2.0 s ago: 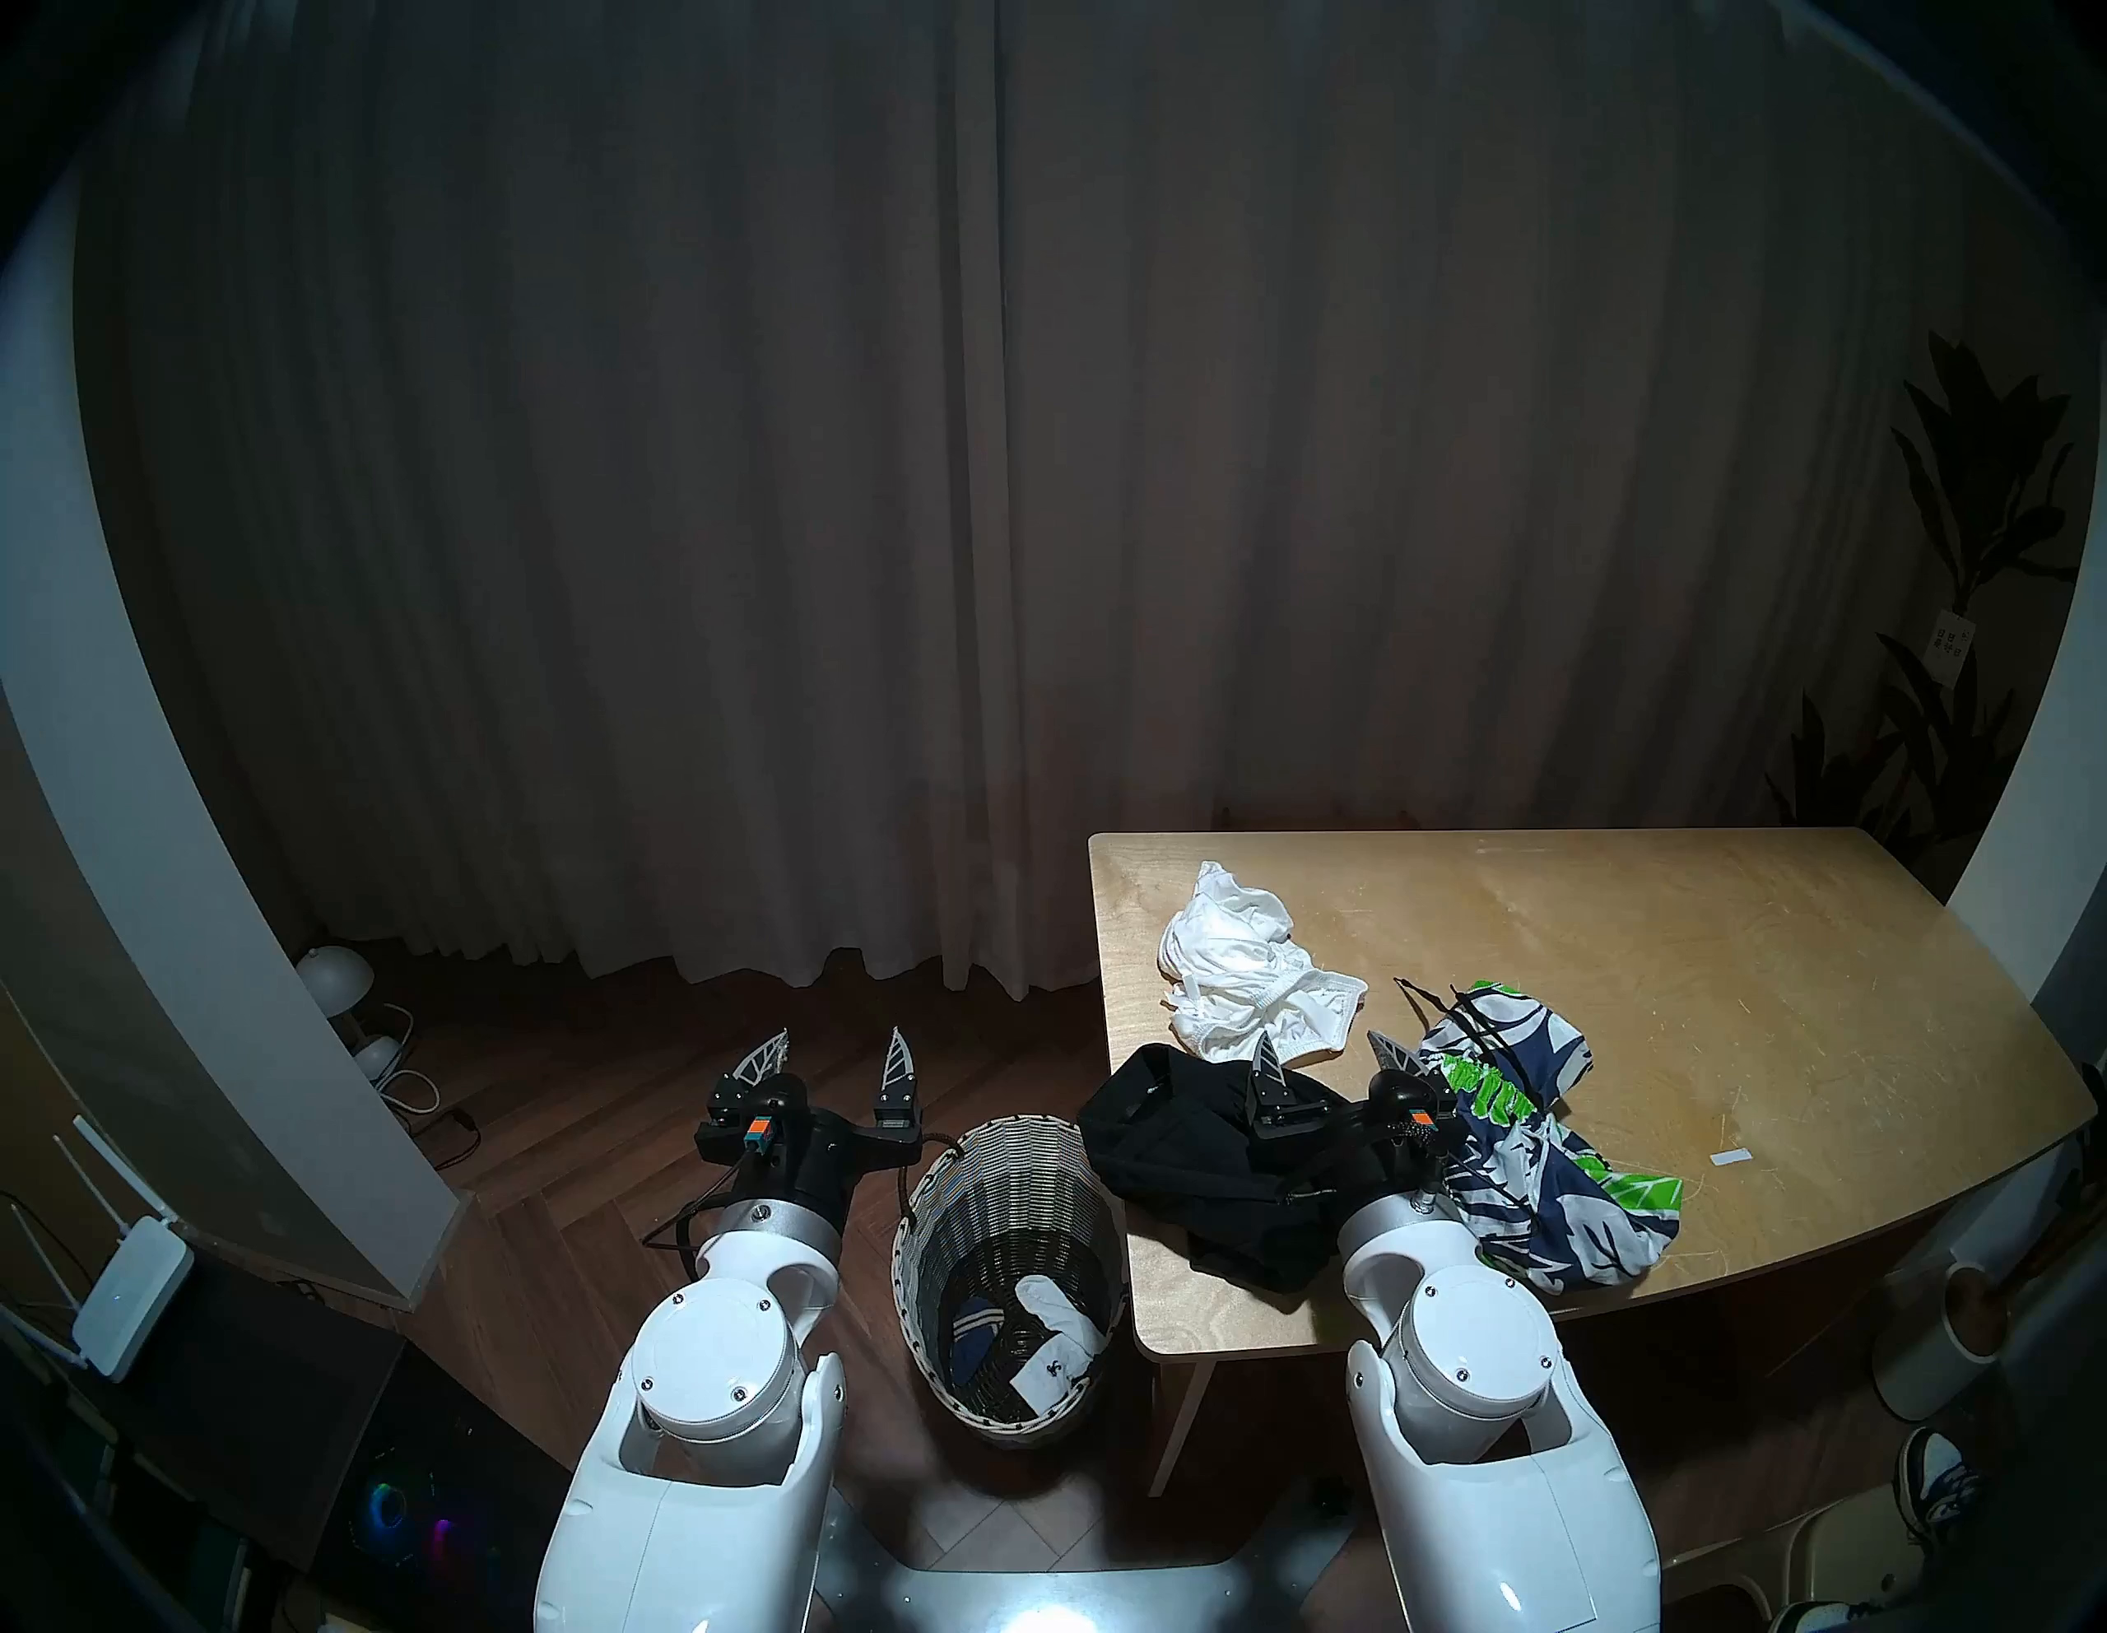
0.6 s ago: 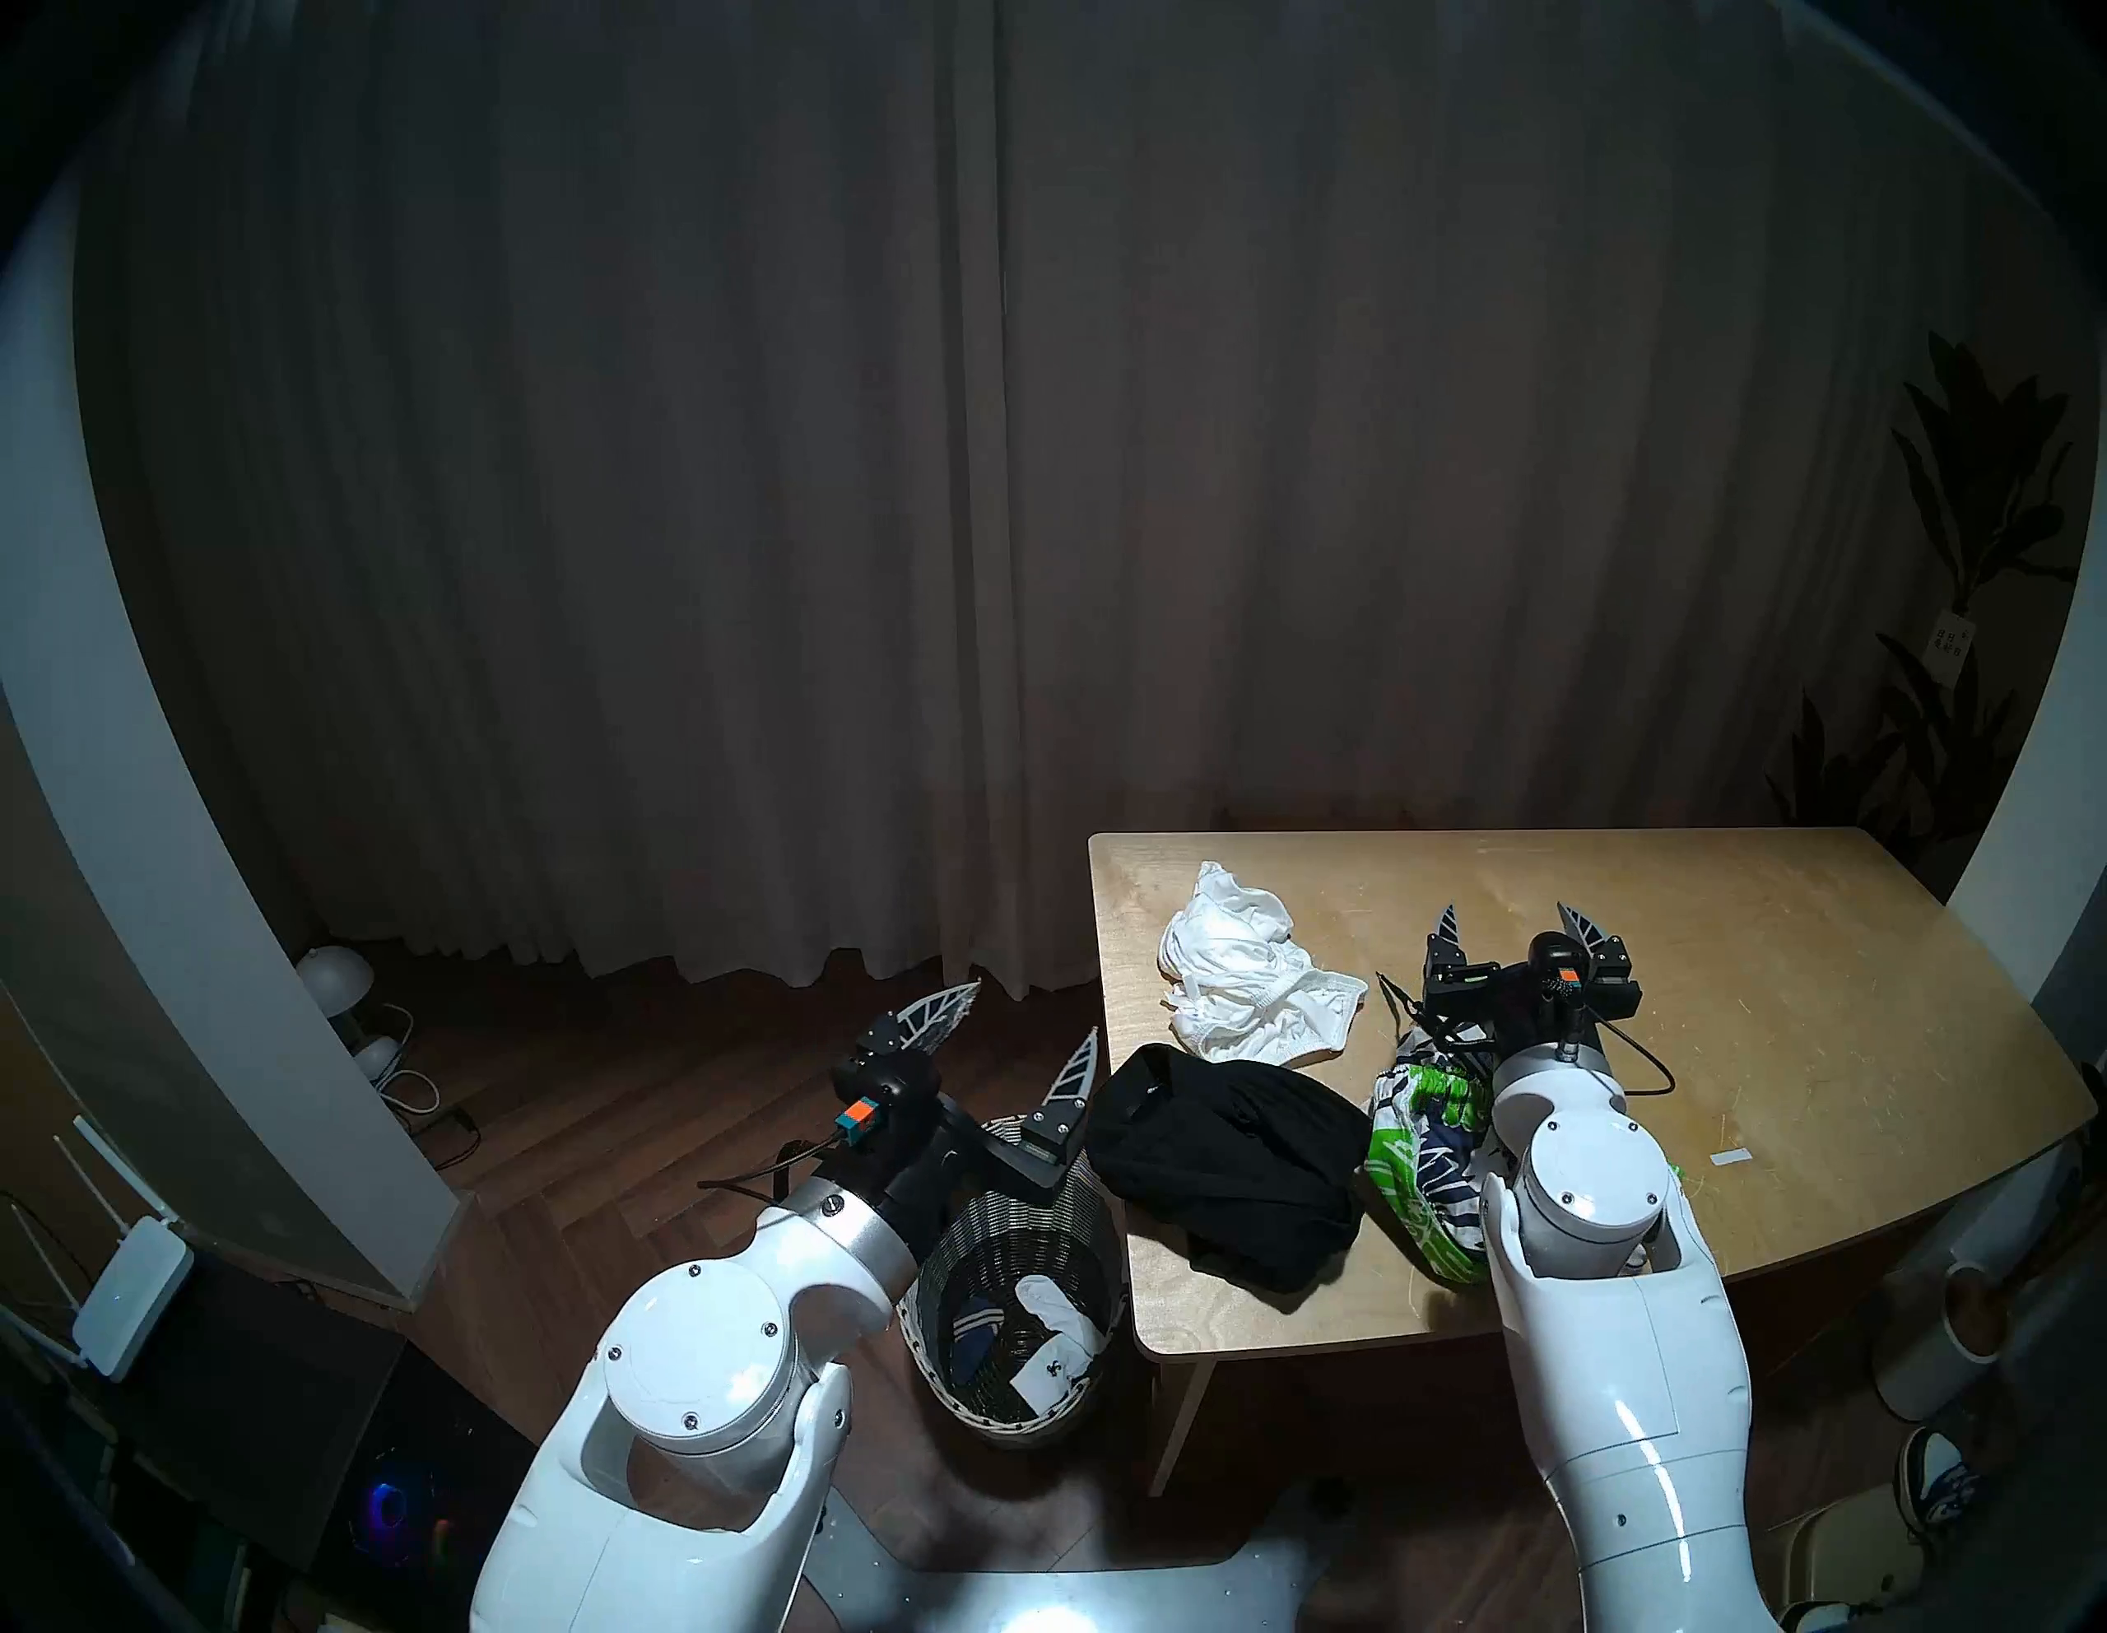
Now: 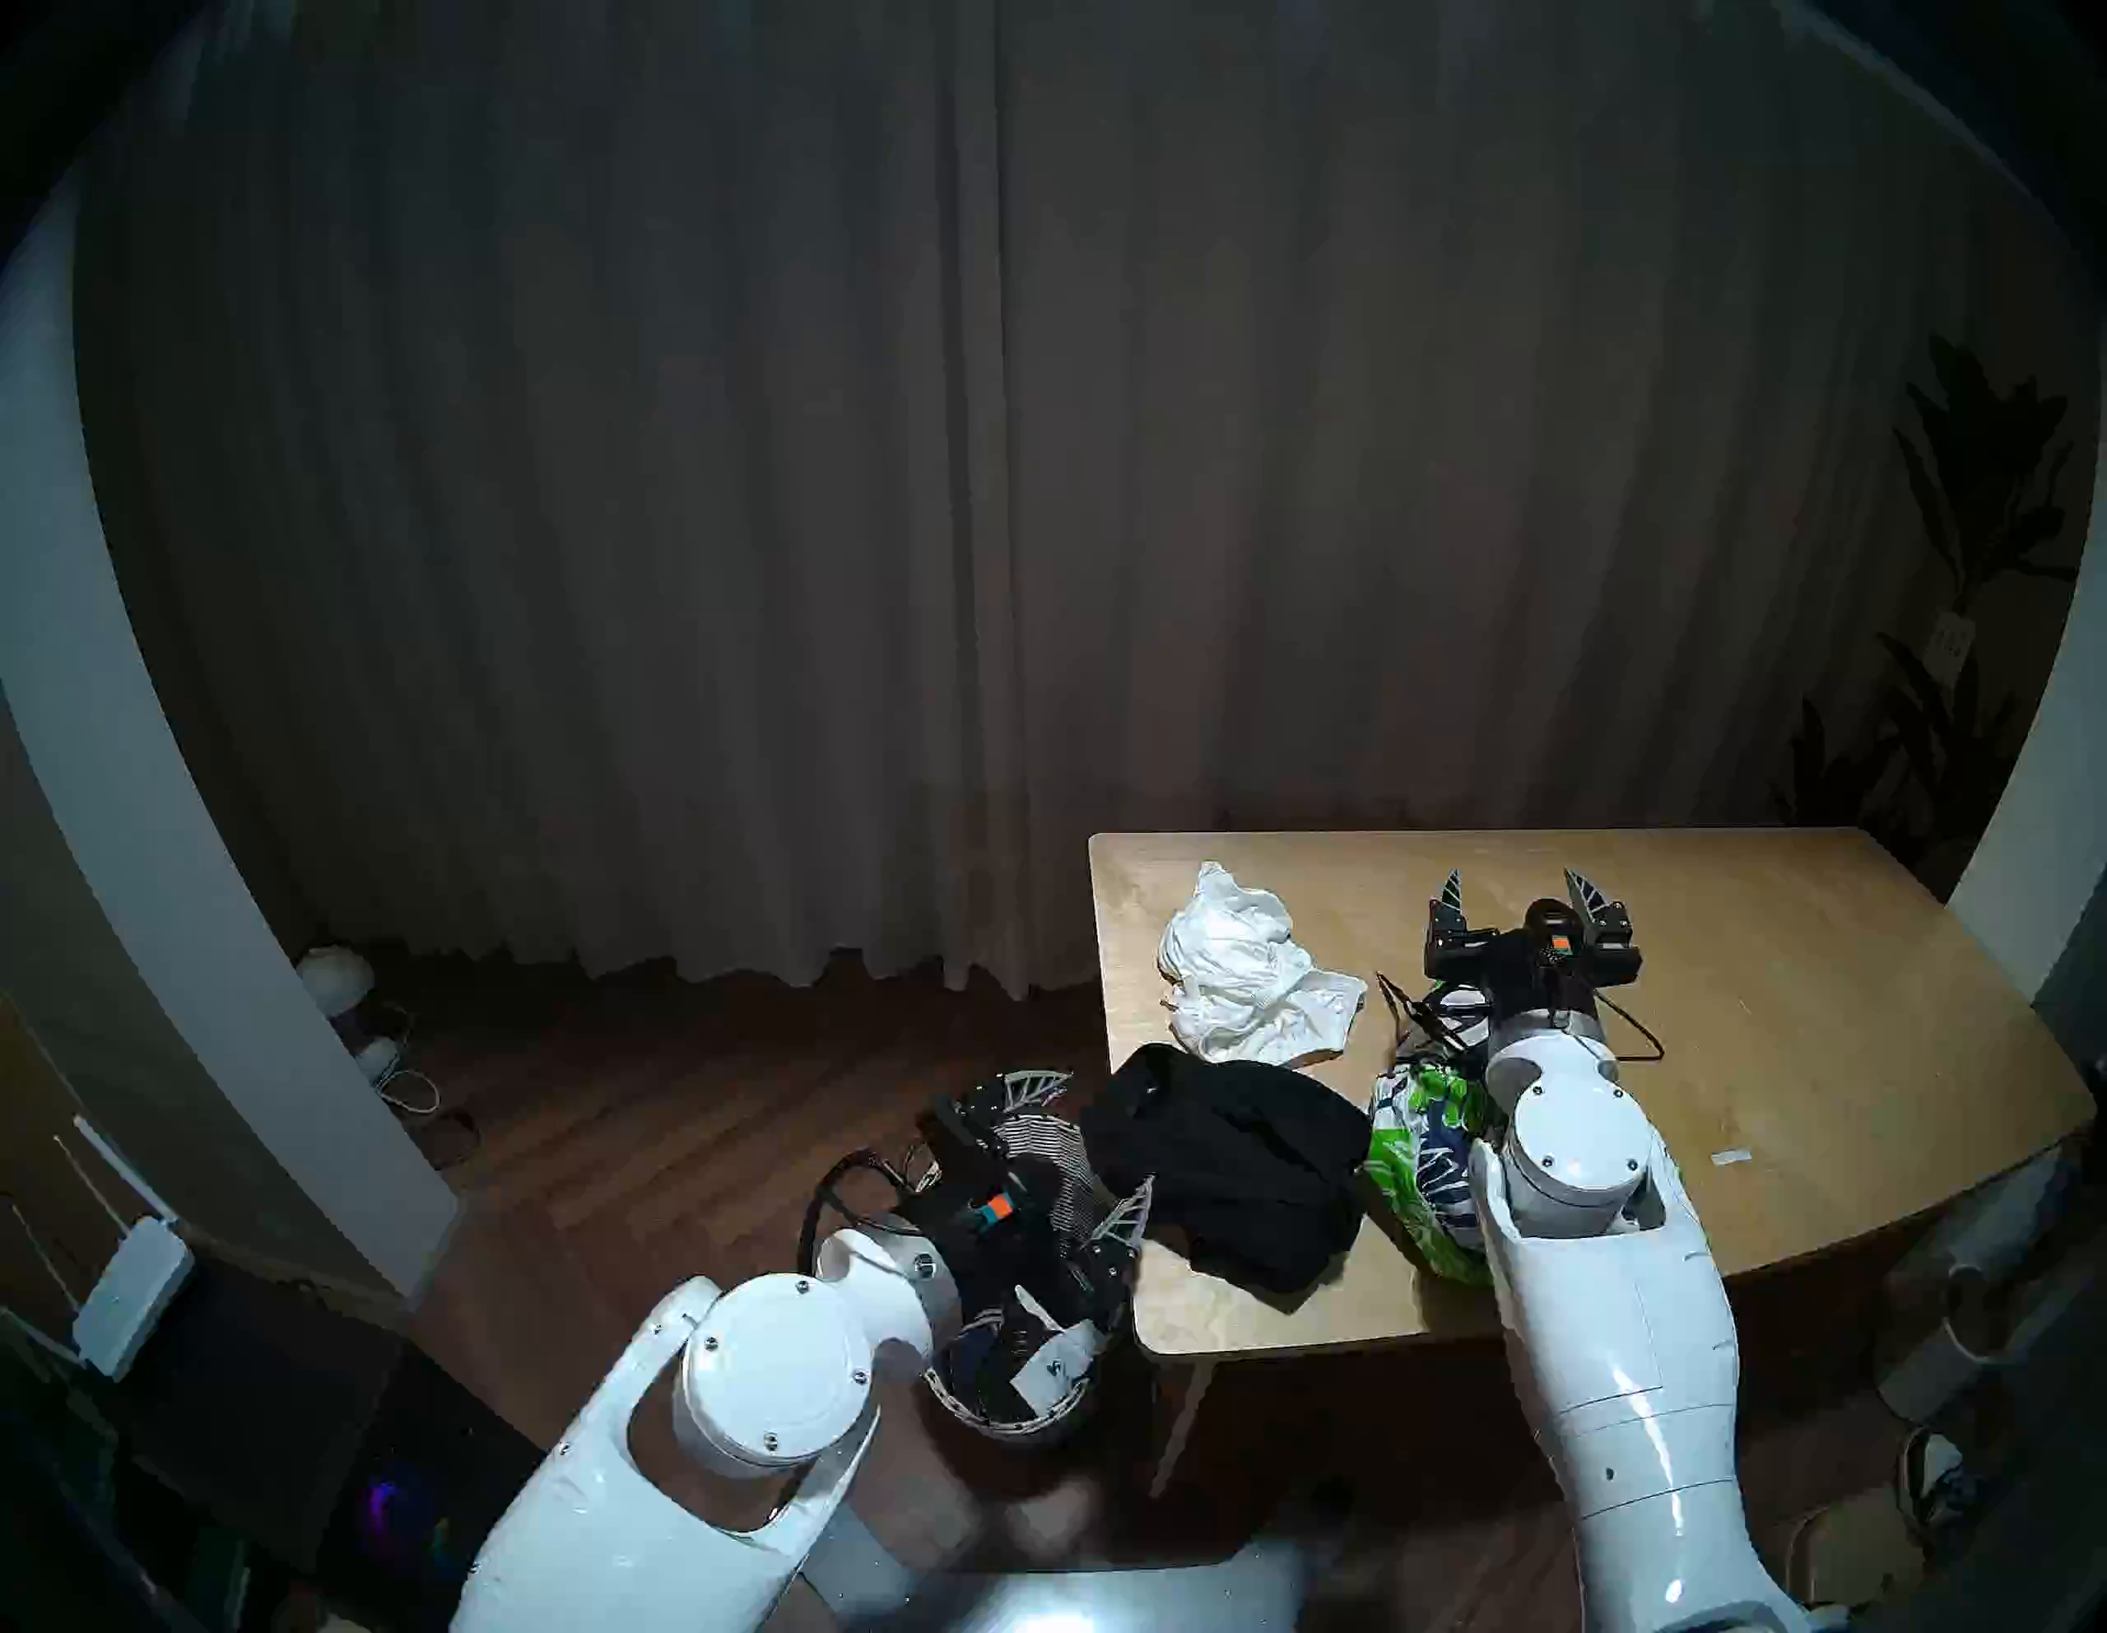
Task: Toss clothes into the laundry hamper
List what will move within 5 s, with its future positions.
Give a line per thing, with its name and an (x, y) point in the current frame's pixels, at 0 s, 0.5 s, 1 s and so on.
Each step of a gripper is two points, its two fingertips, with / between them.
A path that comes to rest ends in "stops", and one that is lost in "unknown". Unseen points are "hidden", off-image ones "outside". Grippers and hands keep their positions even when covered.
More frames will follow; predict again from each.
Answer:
black garment: (1228, 1165) (1228, 1165) (1228, 1165) (1228, 1165) (1236, 1167) (1244, 1169) (1202, 1078) (1159, 988) (1087, 976) (995, 1017) (924, 1063)
robot's left gripper: (1070, 1086)/(1142, 1181) (1147, 1044)/(1192, 1149) (1102, 1101)/(1124, 1218) (1116, 1125)/(1159, 1232) (1172, 1102)/(1216, 1204) (1211, 1134)/(1247, 1240) (1201, 1080)/(1245, 1171) (1170, 1042)/(1176, 1049) (1079, 898)/(1086, 903) (943, 975)/(950, 978) (911, 1088)/(917, 1091)

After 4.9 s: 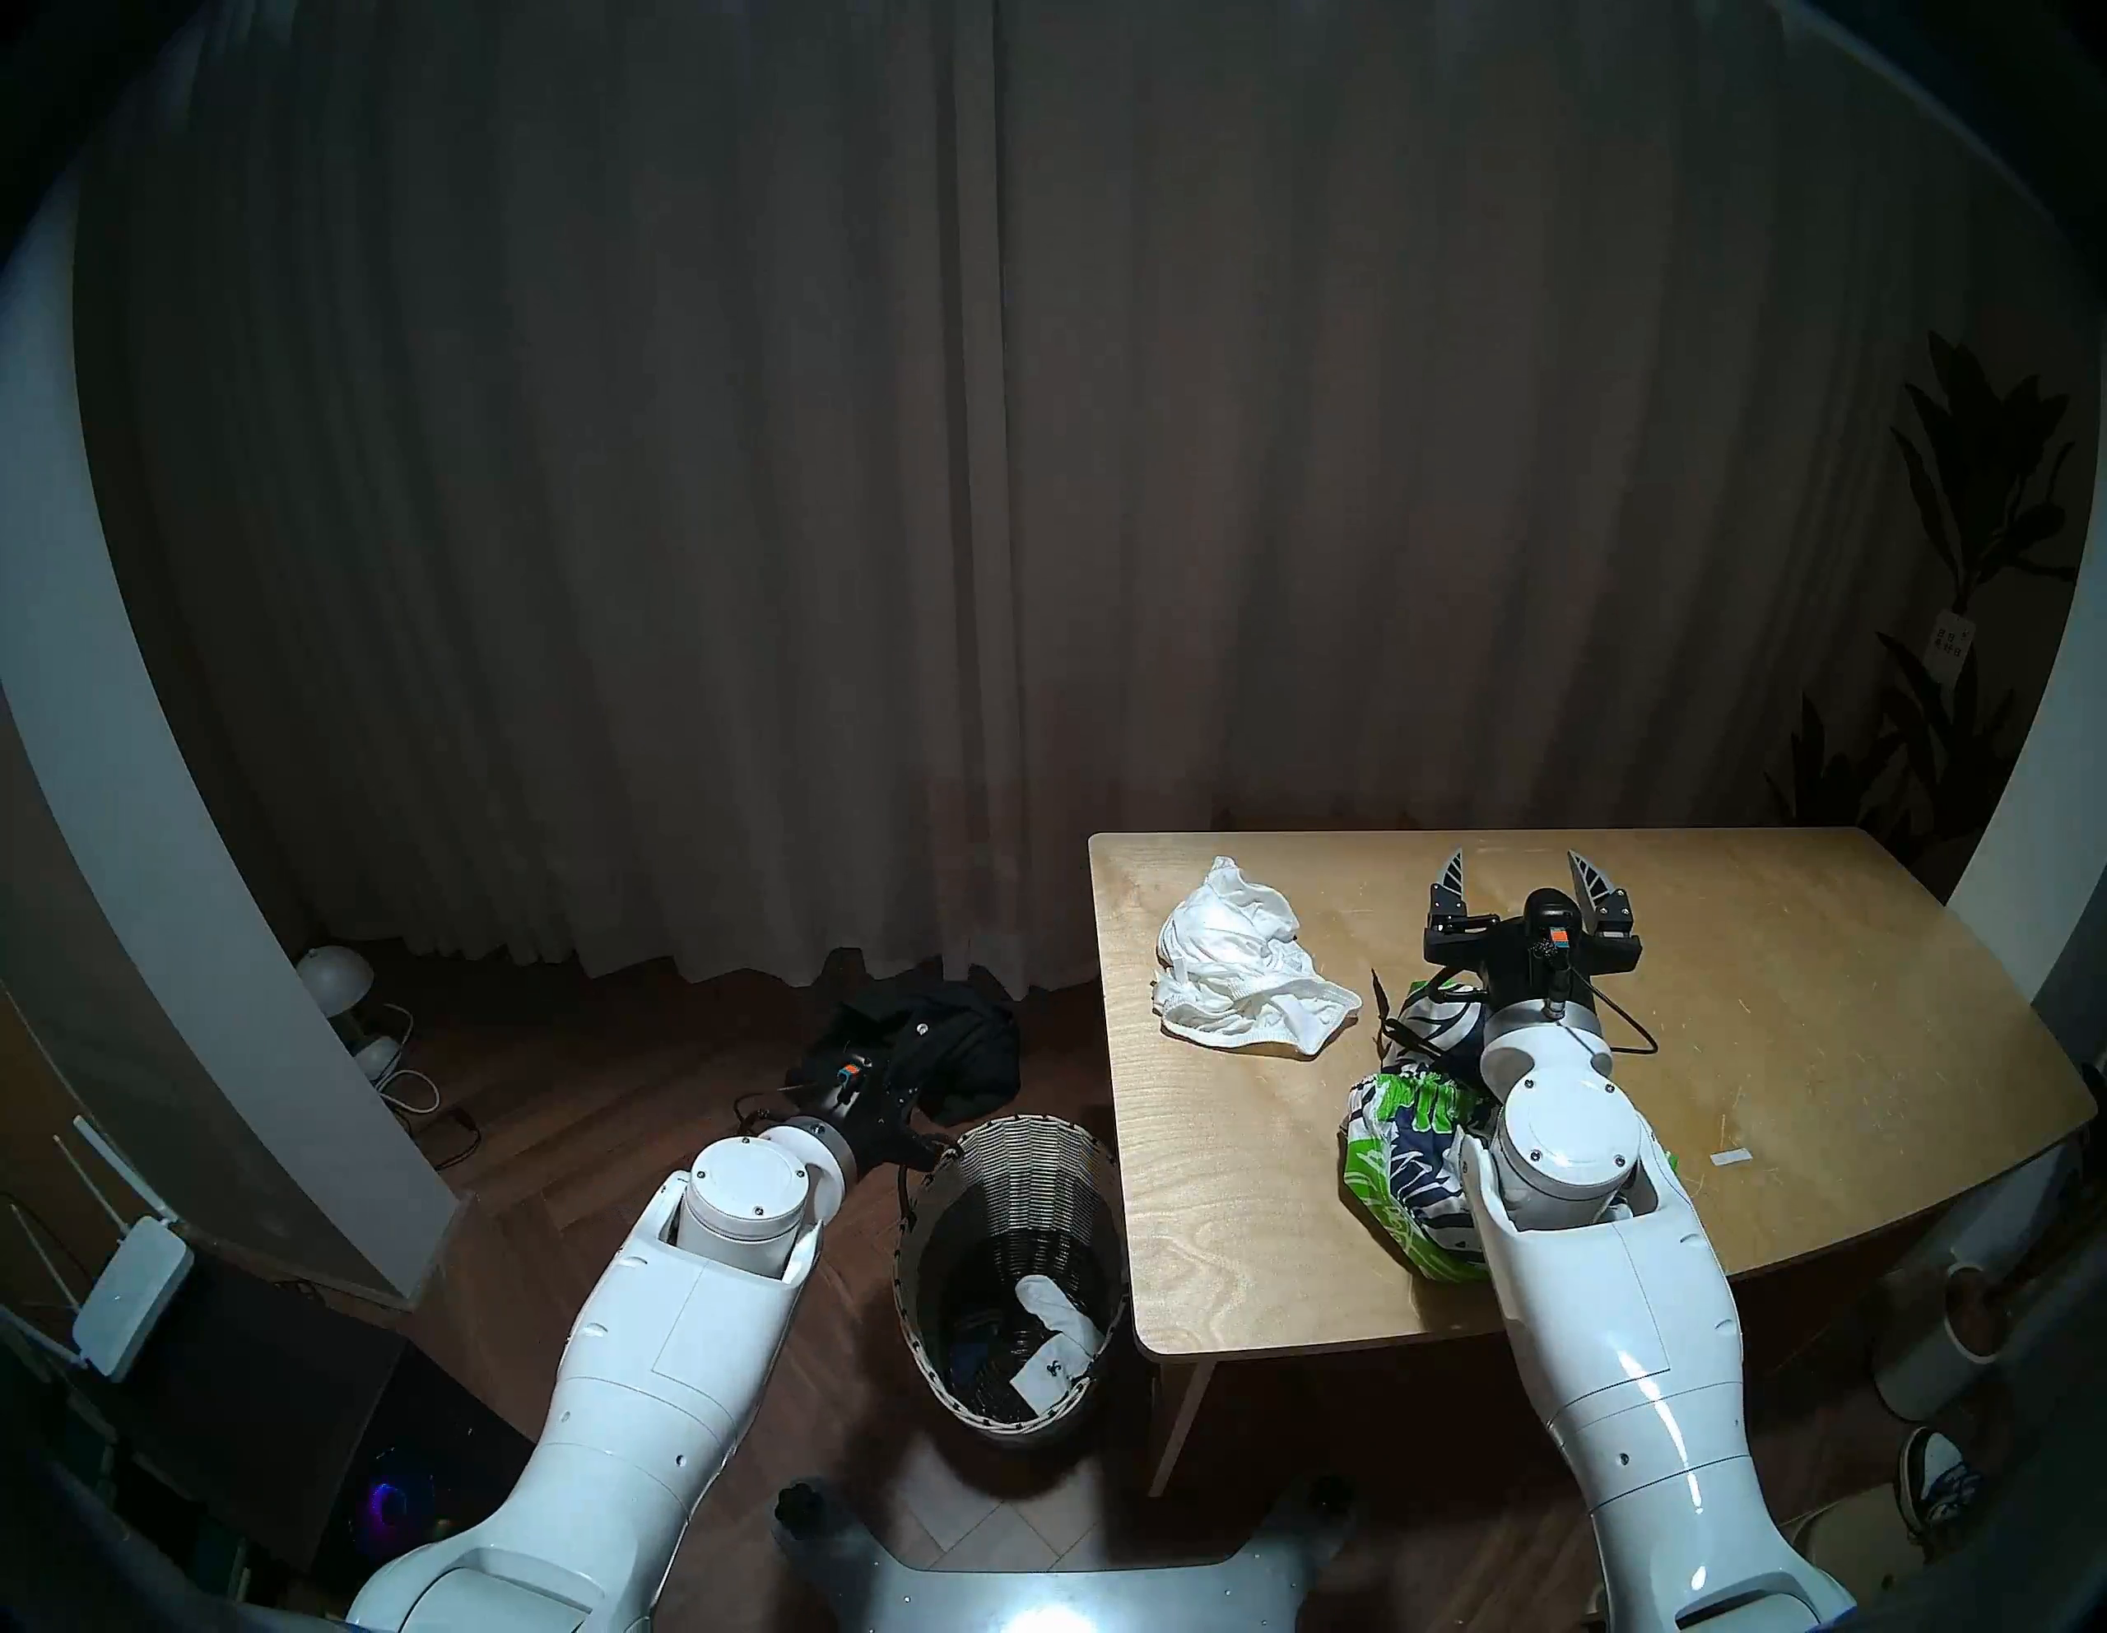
black garment: (922, 1050) (935, 1116) (974, 1126) (994, 1271) (1013, 1308) stops
white garment: (1248, 968) (1248, 968) (1248, 968) (1248, 968) (1248, 968) (1246, 965) (1244, 959) (1242, 954) (1208, 938) (1088, 911) (1016, 958)
robot's left gripper: (913, 1066)/(919, 1069) (928, 1127)/(934, 1129) (969, 1130)/(975, 1133) (970, 1120)/(1004, 1137) (958, 1083)/(1019, 1109) (833, 916)/(904, 925) (760, 897)/(835, 903) (738, 890)/(816, 898) (728, 883)/(810, 894) (717, 883)/(803, 896) (707, 891)/(795, 903)
robot's right gripper: (1564, 853)/(1463, 850) (1564, 854)/(1462, 851) (1564, 856)/(1462, 852) (1564, 856)/(1462, 852) (1564, 855)/(1462, 852) (1483, 851)/(1385, 850) (1316, 894)/(1230, 897) (1268, 967)/(1187, 973) (1221, 963)/(1213, 964) (1070, 883)/(1061, 885) (1006, 947)/(997, 949)

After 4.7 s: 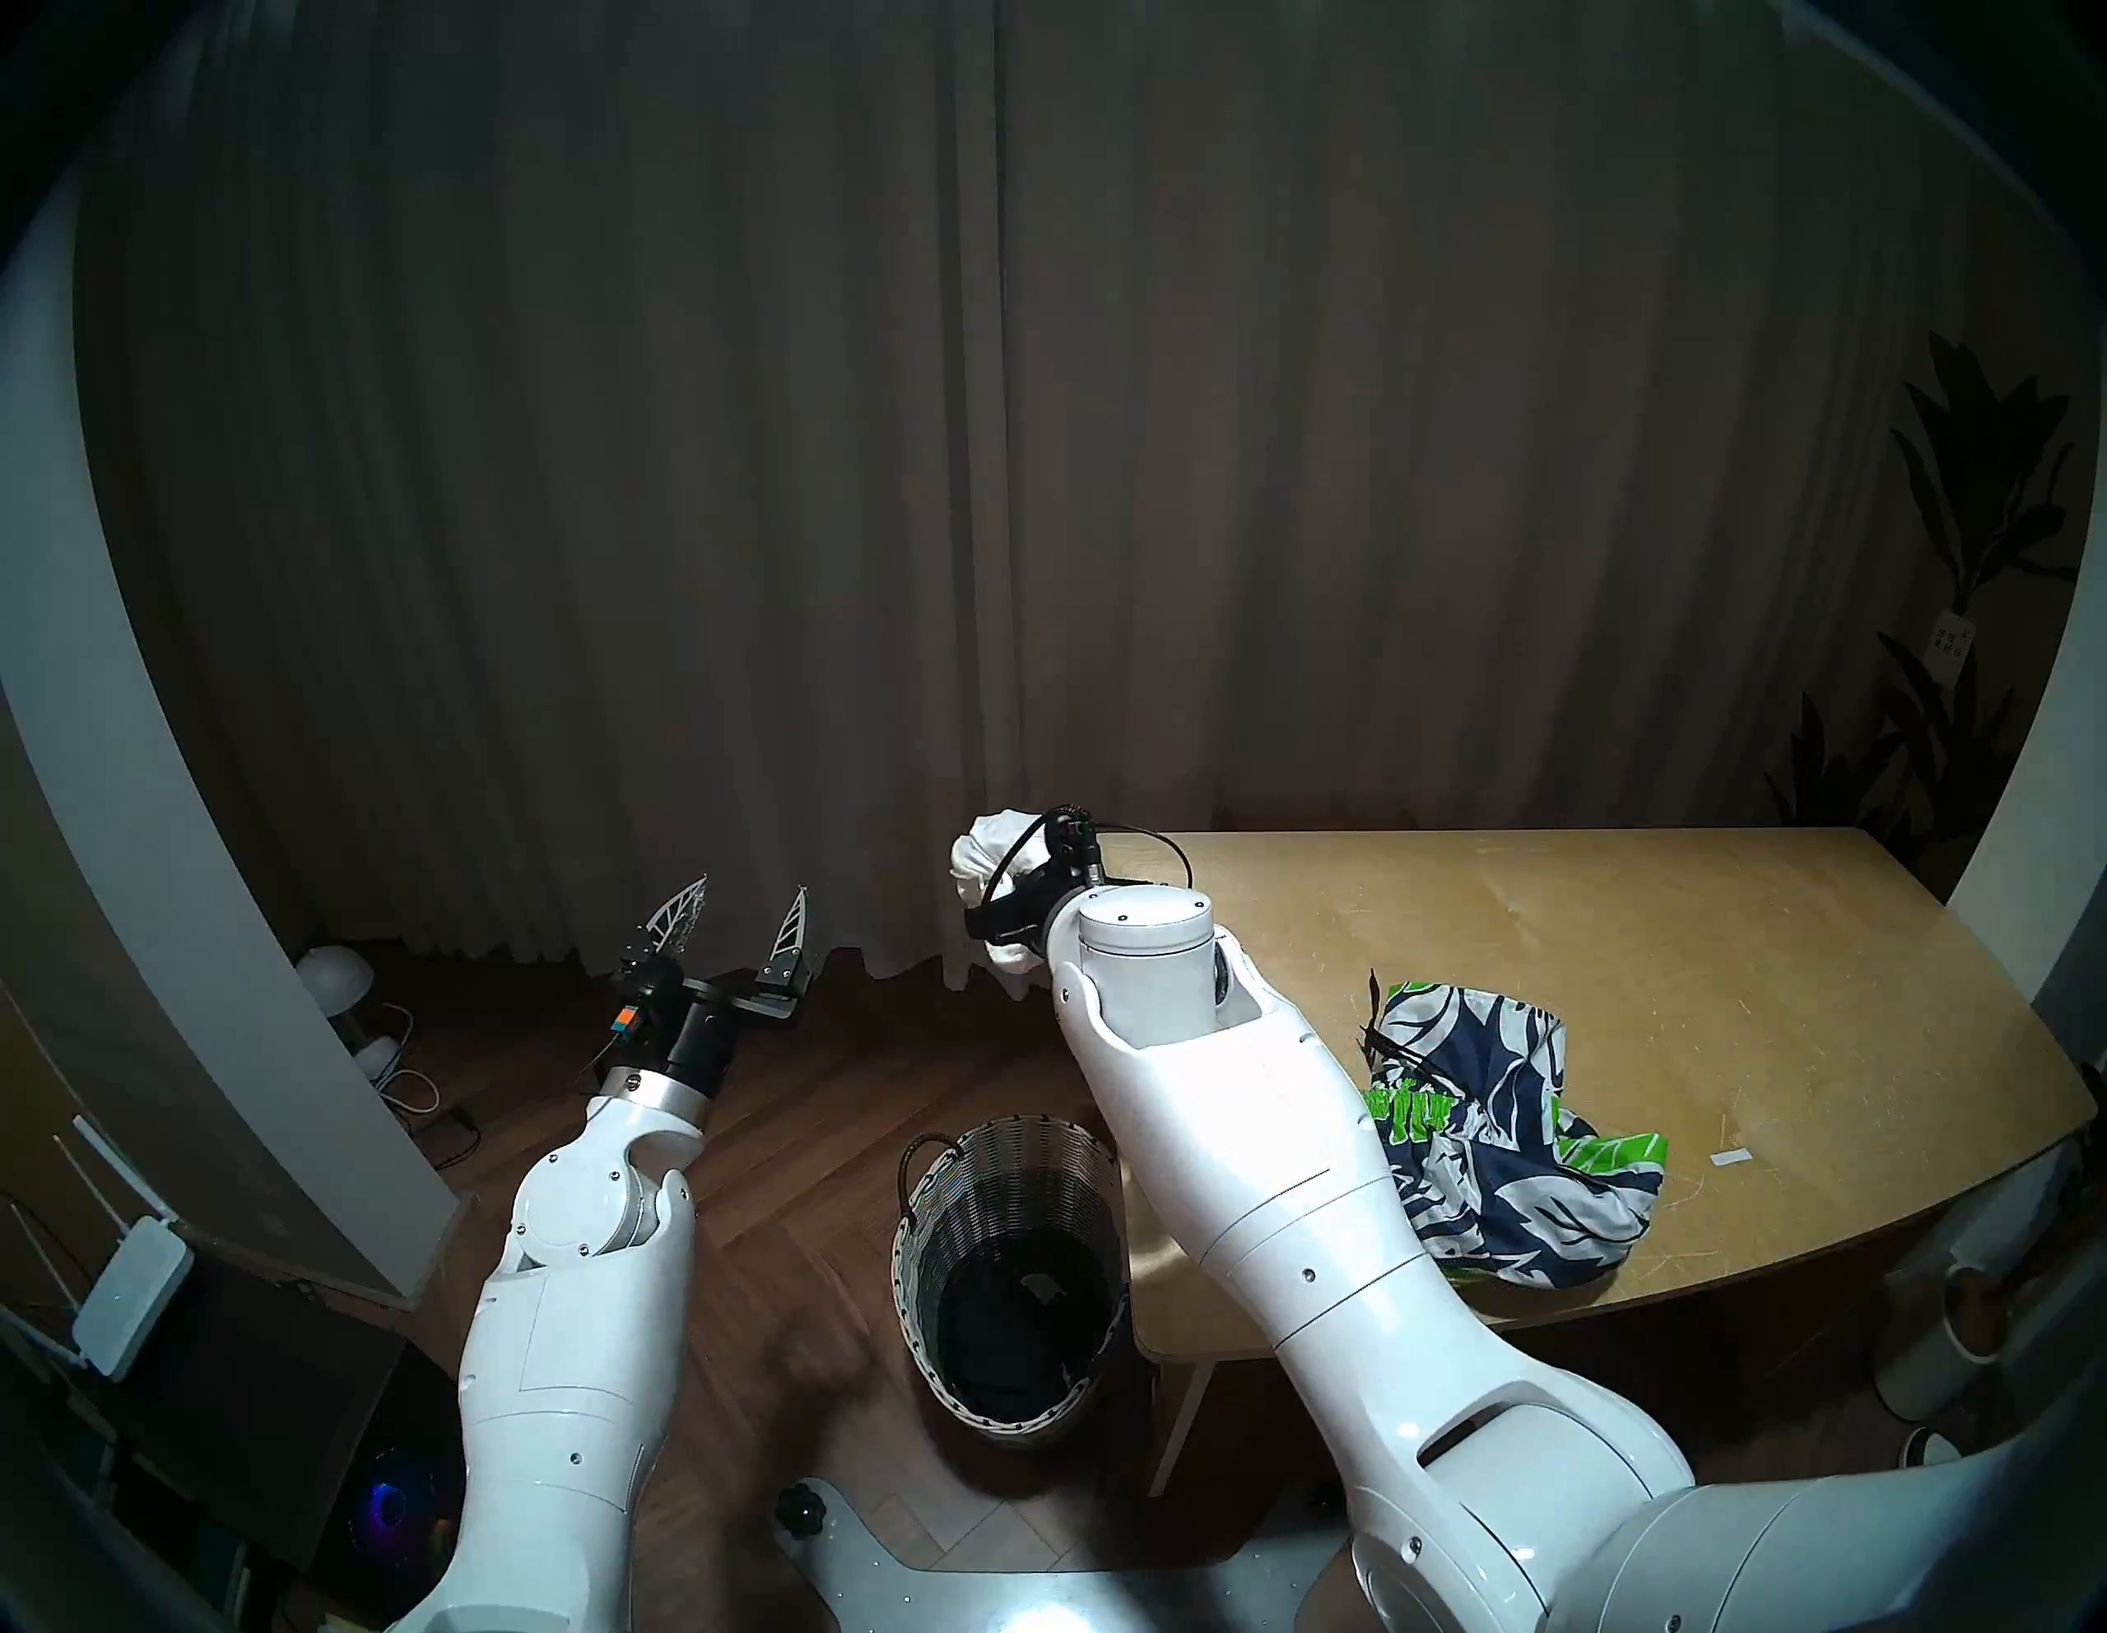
white garment: (1024, 899) (1010, 998) (997, 1096) (978, 1123) (978, 1132) hidden (971, 1254) (997, 1306) (1007, 1327) stops
robot's left gripper: (711, 883)/(799, 896) (706, 899)/(794, 910) (698, 920)/(788, 927) (697, 926)/(787, 931) (697, 924)/(788, 930) (697, 921)/(789, 926) (697, 919)/(789, 926) (697, 919)/(789, 925) (712, 902)/(803, 910) (839, 838)/(933, 857) (998, 811)/(1095, 848)
robot's right gripper: (1030, 875)/(1021, 876) (998, 1001)/(989, 1004) (1002, 1106)/(993, 1109) (981, 1108)/(973, 1111) (980, 1096)/(972, 1099) (979, 1090)/(971, 1094) (1010, 1067)/(937, 1099) (1002, 1024)/(927, 1052) (1050, 808)/(969, 816) (1298, 766)/(1219, 753) (1506, 733)/(1427, 705)

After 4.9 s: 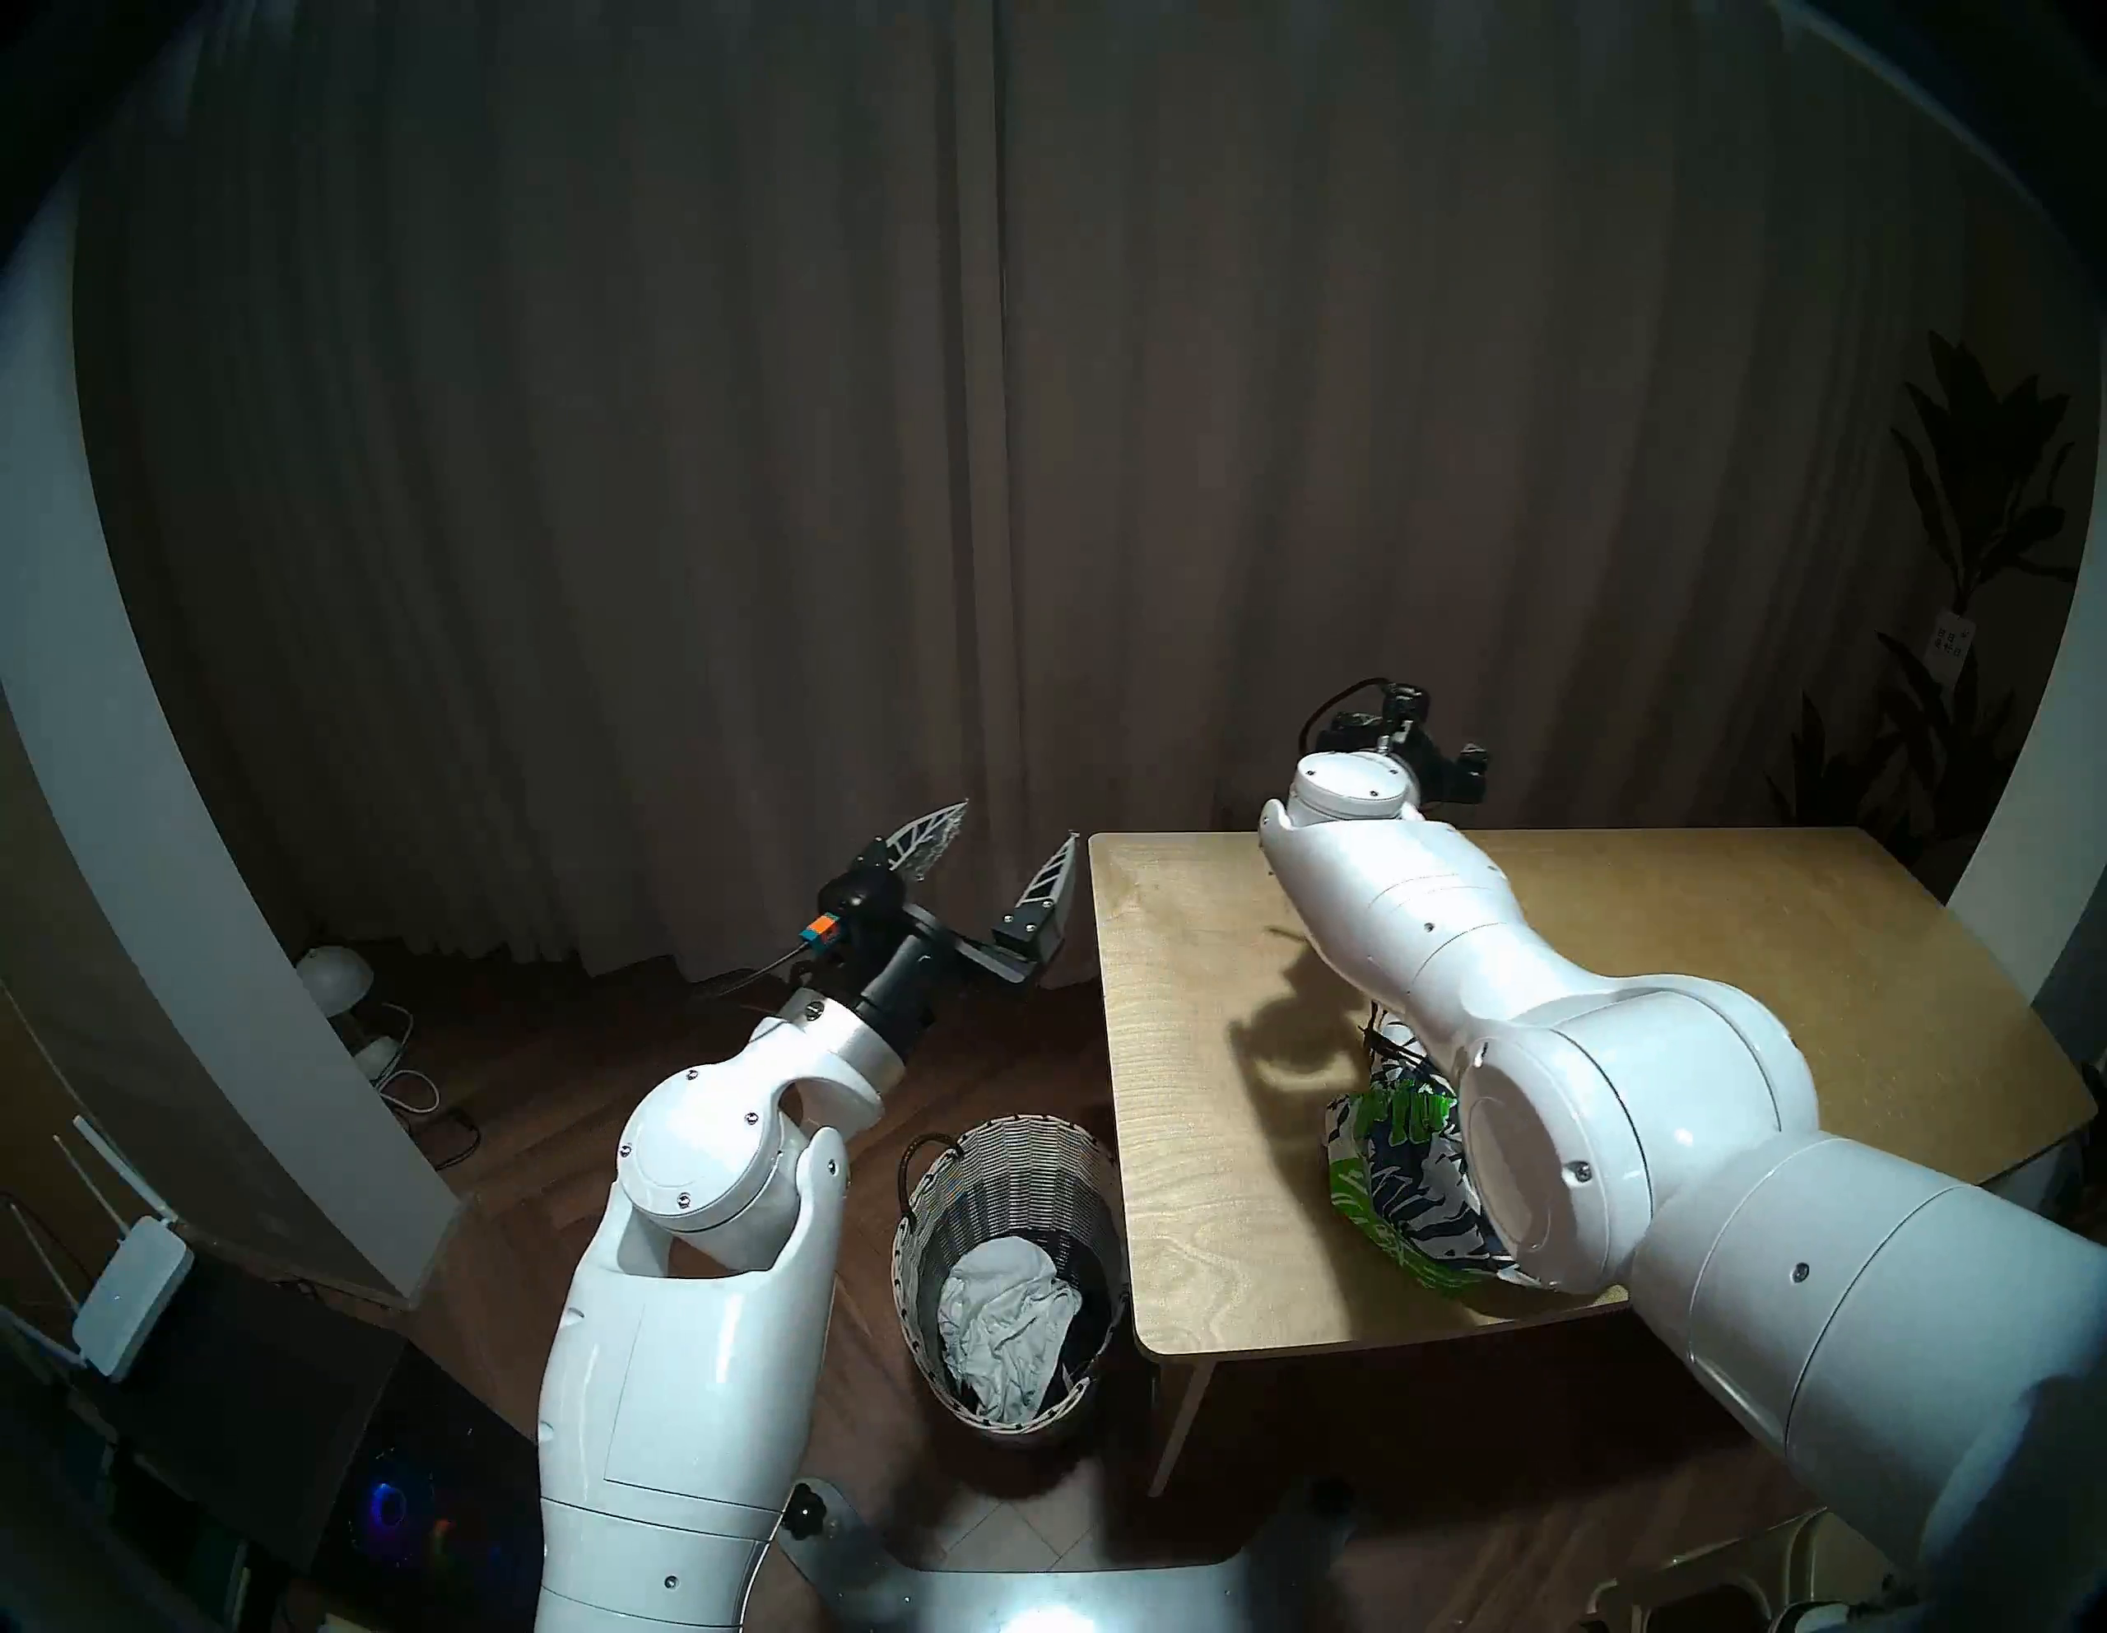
navy, green and white patterned shorts: (1485, 1142) (1485, 1142) (1485, 1142) (1485, 1142) (1485, 1142) (1479, 1144) (1409, 1085) (1299, 984) (1189, 882) (1041, 768) (925, 826)
robot's left gripper: (974, 811)/(1070, 845) (1116, 868)/(1209, 924) (1218, 1000)/(1298, 1063) (1262, 1078)/(1336, 1133) (1315, 1062)/(1386, 1117) (1319, 1106)/(1385, 1166) (1348, 1118)/(1371, 1140) (1278, 952)/(1280, 953) (1071, 721)/(1074, 722) (973, 568)/(977, 569) (837, 655)/(839, 656)
robot's right gripper: (1467, 744)/(1388, 718) (1659, 700)/(1577, 666) (1696, 676)/(1609, 653) (1641, 702)/(1554, 685) (1676, 649)/(1585, 637) (1686, 668)/(1594, 653) (1707, 687)/(1613, 668) (1677, 695)/(1585, 678) (1644, 694)/(1552, 680) stops

